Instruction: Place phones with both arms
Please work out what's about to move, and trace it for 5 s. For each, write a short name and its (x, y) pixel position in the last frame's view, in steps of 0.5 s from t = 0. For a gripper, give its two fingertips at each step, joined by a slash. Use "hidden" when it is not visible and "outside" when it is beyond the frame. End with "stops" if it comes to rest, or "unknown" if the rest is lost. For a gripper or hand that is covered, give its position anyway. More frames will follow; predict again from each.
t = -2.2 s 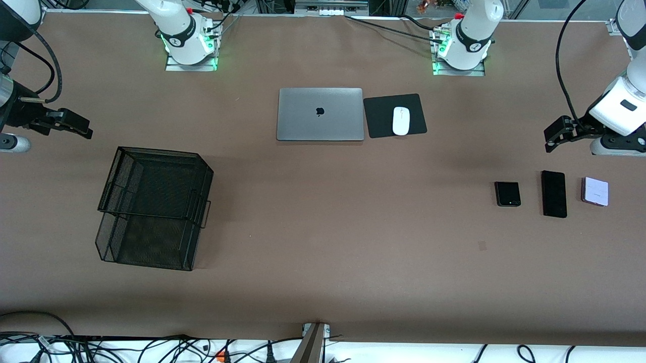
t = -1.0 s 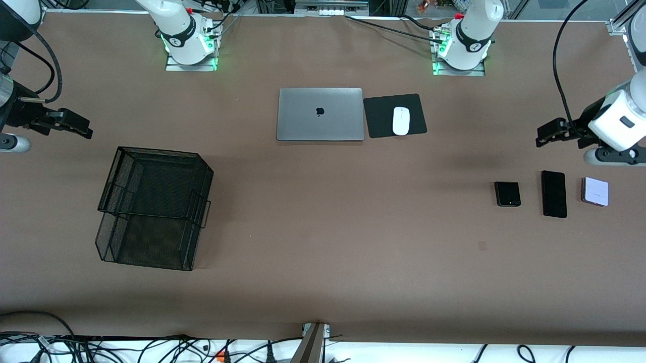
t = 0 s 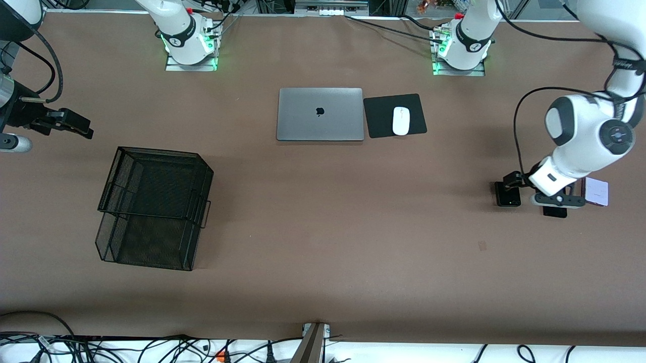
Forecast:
small square black folded phone: (508, 194) (508, 194) (508, 194) (492, 194) (455, 194) (419, 194) (368, 190) (327, 188) stops
robot's left gripper: (506, 188)/(535, 191) (495, 189)/(521, 191) (493, 191)/(519, 193) (493, 191)/(517, 193) (491, 197)/(512, 200) (414, 195)/(437, 199) (324, 186)/(345, 188) (341, 197)/(368, 194) (454, 212)/(484, 208) (528, 205)/(560, 208) (541, 199)/(570, 203)
robot's right gripper: (51, 132)/(89, 135) (51, 132)/(90, 135) (51, 132)/(90, 135) (52, 132)/(90, 135) (52, 132)/(90, 135) (52, 132)/(90, 135) (52, 132)/(91, 135) (53, 132)/(91, 136) (155, 150)/(191, 150) (293, 142)/(325, 146) (315, 164)/(342, 169)

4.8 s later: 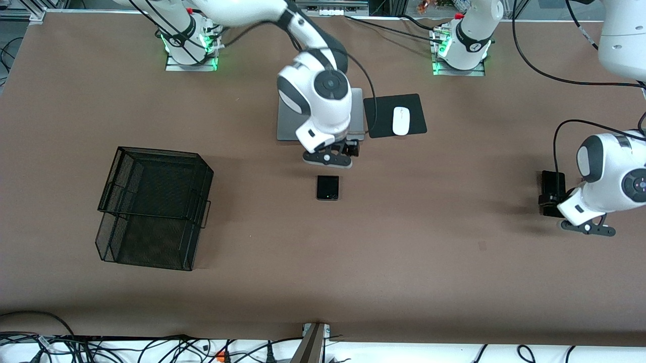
small square black folded phone: (327, 188) (327, 188) (327, 188) (323, 187) (293, 183) (196, 184) (157, 184) (144, 182) (135, 181) stops
long black smartphone: (554, 194) (554, 194) (554, 194) (554, 194) (554, 194) (547, 194) (483, 191) (399, 187) (342, 184) stops
robot's left gripper: (543, 203)/(574, 208) (535, 195)/(563, 199) (536, 196)/(564, 200) (541, 198)/(569, 201) (541, 198)/(564, 201) (535, 199)/(558, 204) (471, 201)/(495, 202) (366, 187)/(388, 187) (328, 189)/(350, 187) (377, 196)/(405, 192) (495, 198)/(527, 201)
robot's right gripper: (317, 155)/(345, 160) (311, 175)/(337, 180) (314, 184)/(339, 188) (317, 186)/(338, 189) (284, 186)/(309, 189) (174, 188)/(203, 189) (112, 182)/(138, 181) (121, 176)/(145, 177) (106, 178)/(136, 180) (100, 174)/(133, 176) (194, 164)/(227, 166)

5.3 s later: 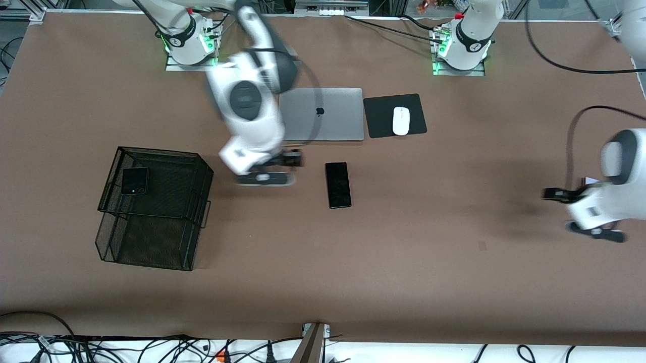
long black smartphone: (338, 185) (338, 185) (338, 185) (338, 185) (289, 181) (231, 177) (173, 172) (166, 178) (170, 182) stops
lavender folded phone: (596, 192) (596, 192) (596, 192) (596, 192) (549, 194) (495, 197) (440, 200) (380, 199) (338, 199) stops
robot's left gripper: (548, 196)/(580, 203) (595, 186)/(624, 197) (588, 188)/(614, 198) (581, 186)/(604, 195) (580, 189)/(602, 199) (551, 197)/(575, 205) (433, 196)/(457, 200) (337, 194)/(359, 195) (331, 198)/(356, 196) (406, 195)/(437, 195) (507, 186)/(545, 192)
robot's right gripper: (262, 168)/(293, 169) (326, 169)/(354, 167) (323, 185)/(349, 181) (324, 188)/(349, 184) (326, 185)/(347, 182) (273, 178)/(299, 178) (161, 177)/(188, 178) (150, 180)/(175, 180) (152, 180)/(182, 181) (141, 175)/(175, 174) (207, 161)/(241, 164)

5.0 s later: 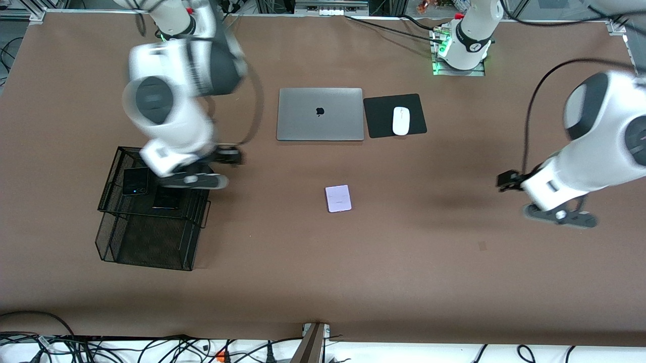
lavender folded phone: (338, 199) (338, 199) (338, 199) (338, 199) (298, 205) (257, 211) (217, 218) (183, 229) (150, 241) stops
robot's left gripper: (502, 188)/(539, 194) (552, 145)/(597, 148) (550, 138)/(594, 140) (545, 139)/(588, 142) stops
robot's right gripper: (198, 162)/(232, 165) (301, 159)/(332, 161) (318, 179)/(346, 176) (322, 192)/(348, 188) (325, 195)/(348, 191) (317, 190)/(341, 188) (206, 203)/(234, 204) (103, 230)/(132, 227) (120, 237)/(146, 233) (127, 235)/(155, 233) (96, 219)/(128, 216)

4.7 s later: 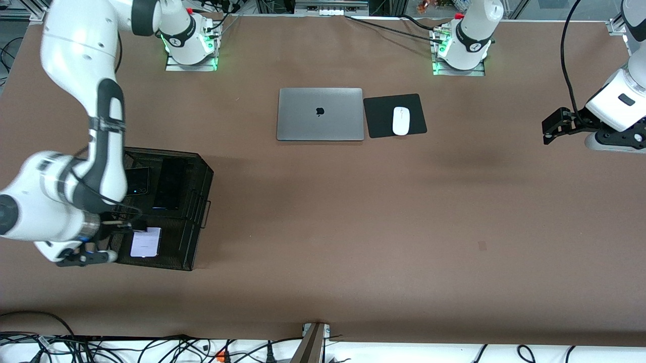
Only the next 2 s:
robot's right gripper: (114, 230)/(144, 228) (87, 205)/(122, 201) (78, 174)/(116, 173) (48, 139)/(87, 138) (48, 133)/(87, 132)

